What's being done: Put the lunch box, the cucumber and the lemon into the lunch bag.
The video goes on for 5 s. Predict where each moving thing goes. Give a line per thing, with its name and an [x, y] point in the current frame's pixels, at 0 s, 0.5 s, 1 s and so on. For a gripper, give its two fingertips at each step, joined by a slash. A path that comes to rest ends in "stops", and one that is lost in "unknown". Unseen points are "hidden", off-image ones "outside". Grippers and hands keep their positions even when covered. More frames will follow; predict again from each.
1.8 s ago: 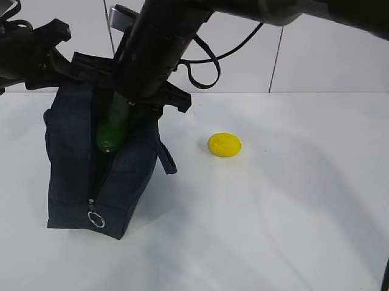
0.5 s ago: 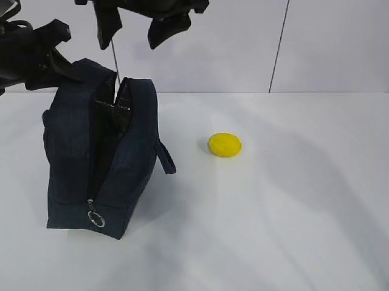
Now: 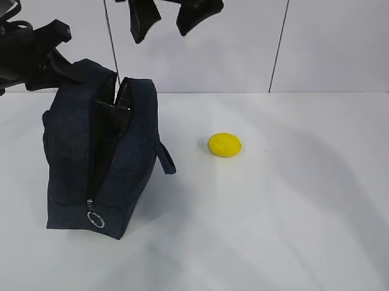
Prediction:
yellow lemon: [225, 145] [225, 145] [225, 145] [225, 145] [226, 145] [226, 145] [227, 145] [225, 146] [224, 144] [224, 120] [193, 90]
robot's right gripper: [141, 35]/[180, 29] [186, 101]/[219, 85] [220, 119]/[252, 98] [232, 130]/[260, 107] [236, 132]/[259, 115] [233, 138]/[246, 120] [226, 144]/[234, 126] [224, 156]/[232, 137] [223, 153]/[230, 140] [223, 125]/[230, 113] [210, 68]/[228, 65]

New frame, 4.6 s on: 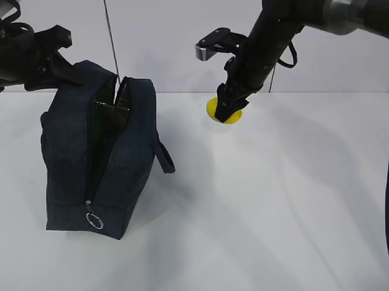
yellow lemon: [224, 110] [185, 84] [146, 58] [135, 74] [124, 96] [120, 107] [116, 124] [106, 159] stops
robot's right gripper: [222, 116]/[231, 105] [203, 56]/[222, 57] [145, 23]/[172, 31] [123, 78]/[152, 79] [108, 99]/[136, 101] [105, 84]/[133, 87] [98, 107]/[133, 107] [99, 72]/[135, 71] [131, 63]/[163, 63] [157, 91]/[190, 89] [181, 129]/[215, 124]

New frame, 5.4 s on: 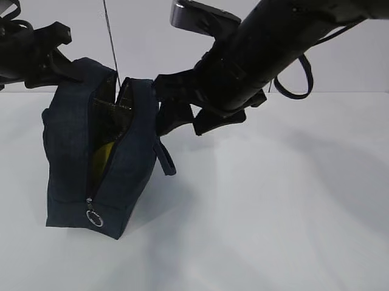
dark blue lunch bag: [100, 150] [100, 150] [100, 150] [101, 150] [112, 136] [153, 136] [184, 140] [191, 142] [192, 144] stops
green cucumber: [102, 142] [102, 142] [102, 142] [102, 142] [112, 128] hidden hidden hidden hidden hidden hidden
yellow lemon: [106, 159] [106, 159] [106, 159] [106, 159] [119, 148] [157, 150] [187, 156] hidden hidden hidden hidden
robot's left gripper: [83, 77]/[83, 76] [83, 77]/[83, 76] [83, 77]/[83, 76] [83, 77]/[83, 76] [93, 68]/[93, 68] [135, 66]/[135, 65] [160, 77]/[161, 77] [175, 74]/[176, 74] [173, 80]/[181, 73] [162, 84]/[183, 63] [119, 63]/[140, 51]
robot's right gripper: [161, 128]/[194, 127] [153, 92]/[179, 106] [147, 88]/[166, 101] [154, 97]/[156, 99] [145, 82]/[146, 83] [179, 66]/[180, 67] [203, 81]/[204, 81] [212, 81]/[213, 81] [207, 76]/[218, 79] [201, 69]/[229, 76] [224, 67]/[255, 72]

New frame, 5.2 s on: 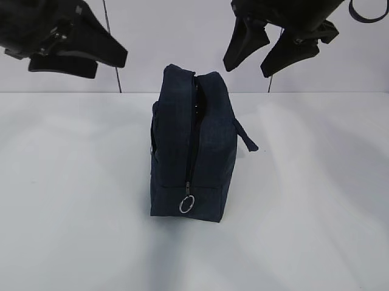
robot's left gripper: [98, 72]/[121, 63] [23, 94]/[48, 92] outside/[18, 129] outside/[13, 123] outside/[16, 105] outside/[17, 97] outside/[17, 97] outside/[18, 97] outside/[18, 98] outside/[18, 98] outside/[21, 99]
robot's right gripper: [229, 65]/[261, 70] [228, 121]/[270, 116] [225, 184]/[278, 170] [194, 200]/[244, 185] [180, 206]/[225, 187] [158, 233]/[202, 218] [151, 217]/[195, 209] [151, 223]/[193, 212] [153, 216]/[194, 204] [165, 217]/[203, 206] [160, 206]/[198, 197]

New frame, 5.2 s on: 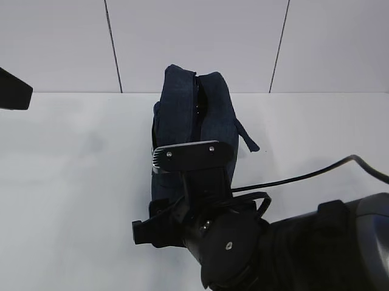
robot's right gripper: [160, 208]/[198, 200] [166, 207]/[203, 200] [166, 207]/[198, 200] [169, 209]/[188, 203] [179, 209]/[180, 208] [175, 213]/[177, 213] [188, 213]/[190, 212] [193, 210]/[194, 209] [198, 204]/[199, 203] [189, 214]/[203, 204] [182, 221]/[198, 210]

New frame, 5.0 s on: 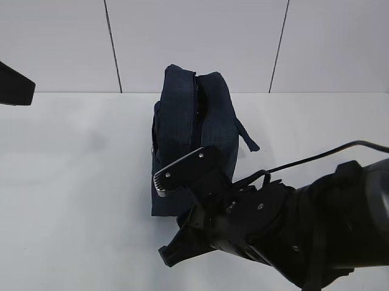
robot's right gripper: [183, 222]/[198, 211] [176, 221]/[196, 205] [182, 221]/[203, 203] [177, 208]/[199, 190] [175, 215]/[198, 196] [172, 206]/[197, 190] [184, 196]/[194, 191] [190, 200]/[191, 200] [194, 196]/[195, 196] [202, 191]/[203, 190] [205, 176]/[206, 175]

